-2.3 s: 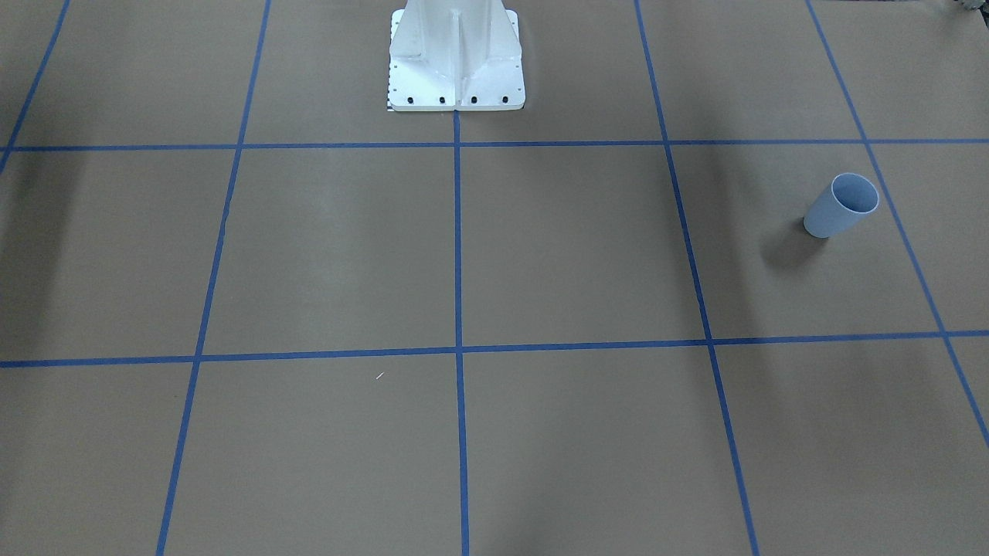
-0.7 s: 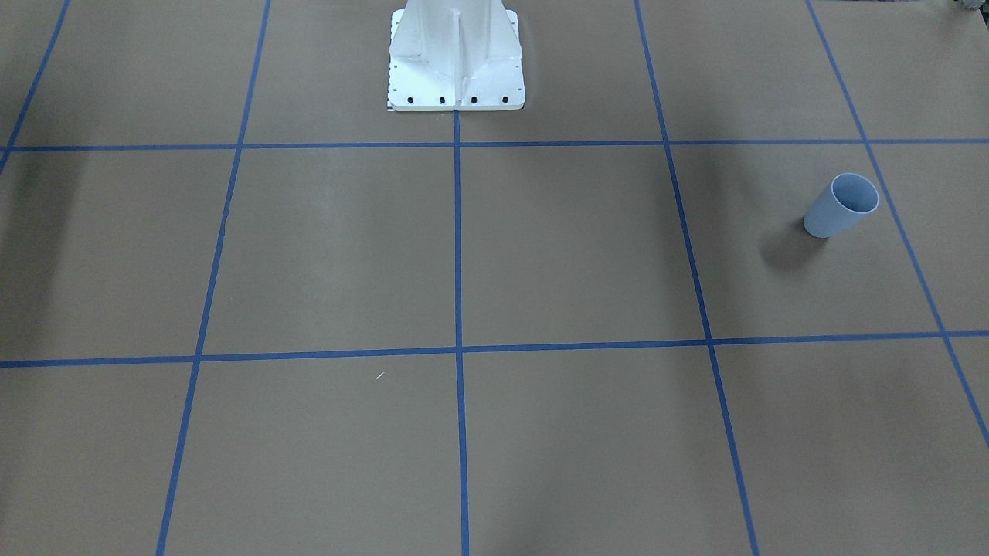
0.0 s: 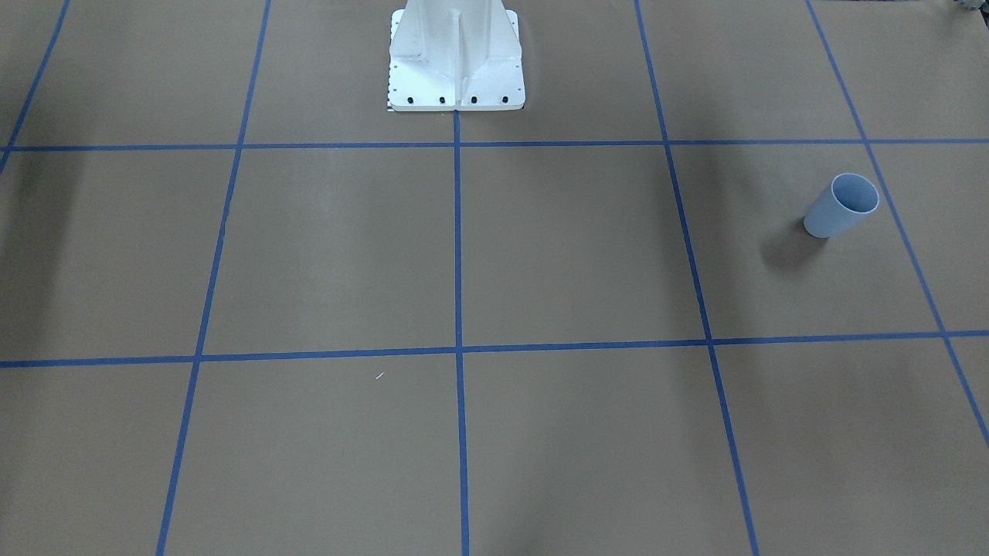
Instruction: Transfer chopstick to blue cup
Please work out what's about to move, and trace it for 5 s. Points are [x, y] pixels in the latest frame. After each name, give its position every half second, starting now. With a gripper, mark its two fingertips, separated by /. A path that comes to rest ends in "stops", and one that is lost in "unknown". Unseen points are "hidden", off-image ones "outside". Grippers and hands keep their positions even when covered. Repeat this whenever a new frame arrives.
blue cup: [841, 205] [841, 205] [841, 205] [841, 205] [841, 205] [840, 205] [838, 205] [802, 227] [726, 250] [581, 273] [476, 299]
robot's left gripper: outside outside [975, 190]/[929, 196] [922, 189]/[878, 192] [898, 190]/[854, 193] [890, 193]/[850, 196] [867, 199]/[860, 199] [841, 204]/[839, 204] [758, 240]/[756, 240] [594, 255]/[592, 256] [497, 277]/[495, 278]

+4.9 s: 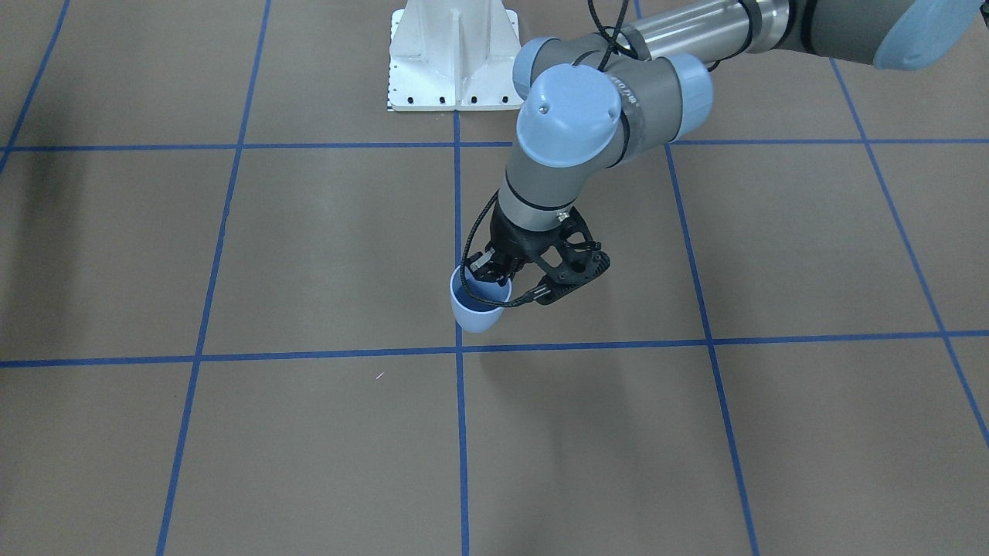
blue cup: [479, 298] [458, 305] stops
robot's left gripper: [504, 276]/[502, 277] [478, 283]/[476, 284] [483, 287]/[480, 289] [502, 269]/[458, 288] [546, 251]/[490, 274] [559, 242]/[503, 264] [571, 235]/[516, 257] stops

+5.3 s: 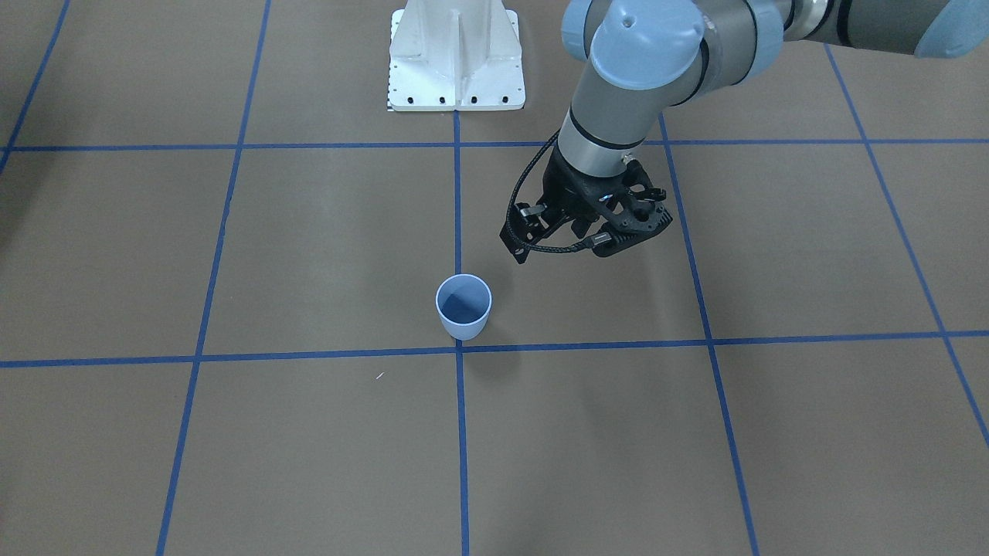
pink chopstick: hidden hidden hidden hidden hidden hidden hidden [46, 275] [148, 272] [316, 267] [396, 272]
robot's left gripper: [575, 233]/[520, 255] [574, 233]/[519, 254] [577, 233]/[523, 255] [578, 234]/[523, 256] [576, 231]/[522, 253] [581, 231]/[526, 252] [649, 241]/[591, 257] [813, 274]/[745, 282] [944, 278]/[871, 287] outside/[934, 277] outside/[938, 276]
robot's right gripper: outside outside outside outside outside outside outside outside [165, 277]/[156, 278] [330, 268]/[321, 269] [415, 287]/[406, 288]

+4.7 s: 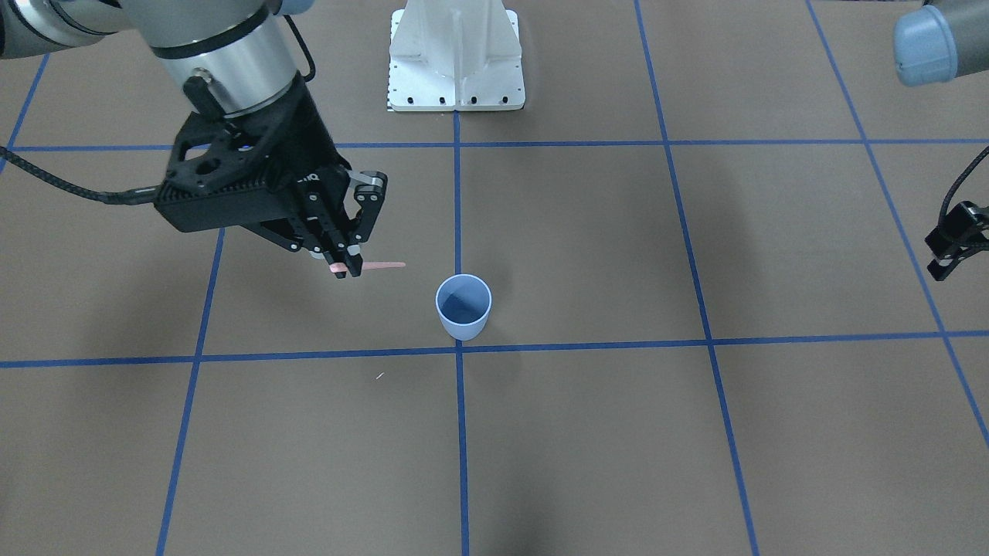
pink chopstick: [368, 266] [408, 275] [448, 284] [464, 292] [460, 299] [459, 306] [463, 317] stops
robot's left gripper: outside/[937, 276] outside/[939, 277] outside/[939, 281] outside/[936, 282] outside/[933, 281] outside/[927, 279] outside/[928, 279] outside/[951, 277] outside/[977, 267] outside/[980, 252] outside
robot's right gripper: [355, 273]/[346, 274] [433, 295]/[423, 296] [462, 305]/[453, 306] [478, 302]/[470, 303] [463, 309]/[456, 310] [463, 310]/[454, 312] [489, 302]/[427, 313] [404, 282]/[323, 291] [120, 263]/[17, 270] outside outside

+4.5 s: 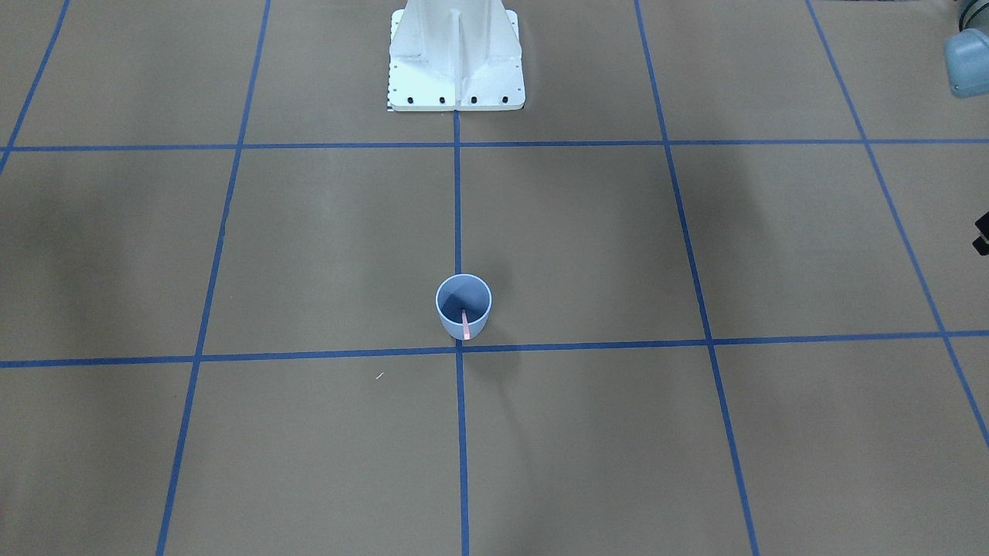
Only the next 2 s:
robot's left gripper: outside/[981, 251] outside outside stops

